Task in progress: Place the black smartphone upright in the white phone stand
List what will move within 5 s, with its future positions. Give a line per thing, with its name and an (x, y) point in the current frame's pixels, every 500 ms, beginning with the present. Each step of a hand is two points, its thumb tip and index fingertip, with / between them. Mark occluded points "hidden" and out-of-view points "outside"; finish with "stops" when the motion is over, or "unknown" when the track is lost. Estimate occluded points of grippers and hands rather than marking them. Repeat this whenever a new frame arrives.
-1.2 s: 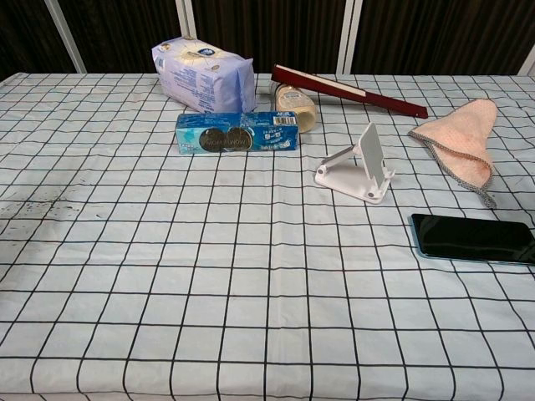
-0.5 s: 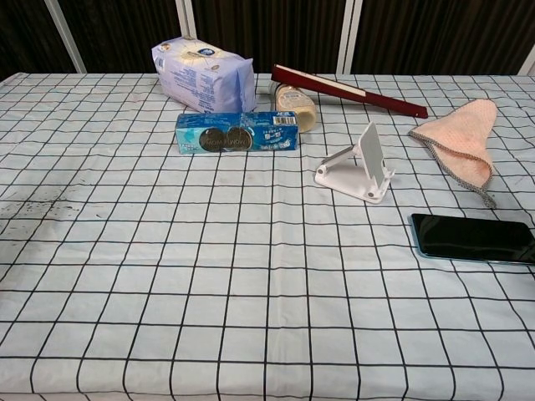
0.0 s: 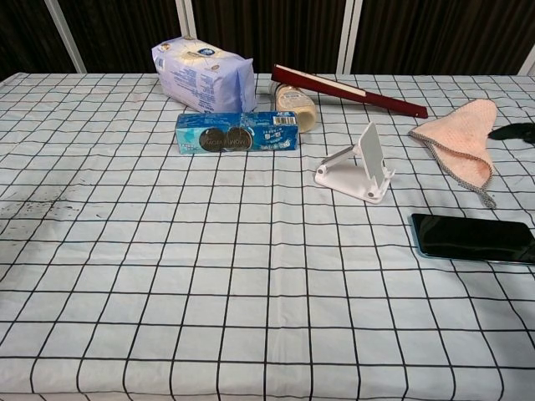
black smartphone: (476, 239) (476, 239) (476, 239) (476, 239) (477, 239) (477, 240) (479, 241) (476, 238) (450, 190) (421, 132) (402, 118)
right robot hand: (533, 230)/(488, 135) (474, 264)/(441, 177) (464, 259)/(440, 191) (466, 263)/(446, 203) (465, 265)/(449, 210) (464, 266)/(451, 216) (465, 267)/(452, 217) (463, 262)/(452, 212) (438, 210)/(434, 162) (405, 139)/(416, 104) (385, 120)/(405, 91)

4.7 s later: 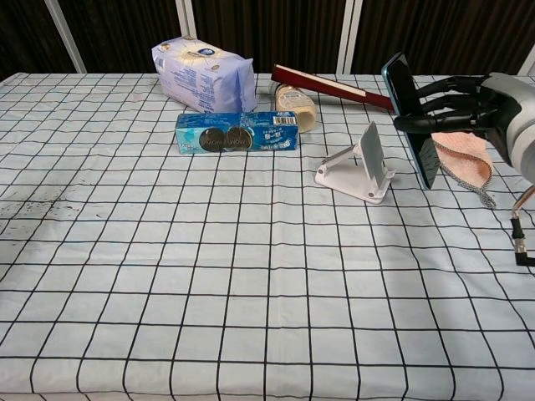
black smartphone: (411, 122) (396, 115) (386, 119) (384, 119) (383, 125) (378, 131) (375, 131) (379, 124) (376, 132) (370, 135) (369, 135)
right robot hand: (395, 124)/(412, 94) (378, 117)/(400, 90) (368, 119)/(391, 97) (367, 117)/(390, 98) (366, 123)/(387, 104) (362, 128)/(382, 109) (359, 129)/(379, 109) (362, 123)/(382, 102) (360, 131)/(380, 109) (351, 140)/(373, 111) (345, 144)/(400, 96)

